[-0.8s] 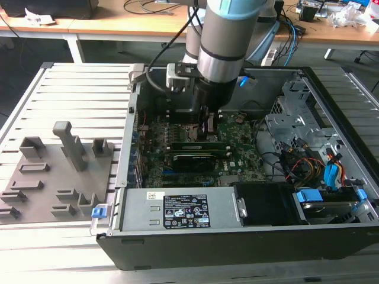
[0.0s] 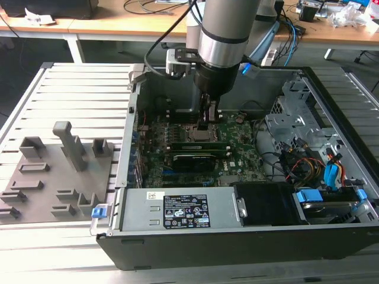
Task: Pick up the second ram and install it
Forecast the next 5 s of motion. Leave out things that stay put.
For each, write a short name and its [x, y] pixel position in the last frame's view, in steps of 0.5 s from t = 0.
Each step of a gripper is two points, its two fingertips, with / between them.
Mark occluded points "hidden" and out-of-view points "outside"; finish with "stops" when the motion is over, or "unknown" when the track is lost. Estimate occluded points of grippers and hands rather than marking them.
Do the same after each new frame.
black robot gripper: [203, 130]/[203, 127] [203, 129]/[203, 126] [207, 131]/[208, 128] [216, 137]/[217, 134] [221, 140]/[222, 137] [223, 142]/[223, 139] [219, 143]/[219, 140] [212, 143]/[213, 140] [209, 142]/[209, 139] [206, 142]/[207, 139] [204, 142]/[204, 139]

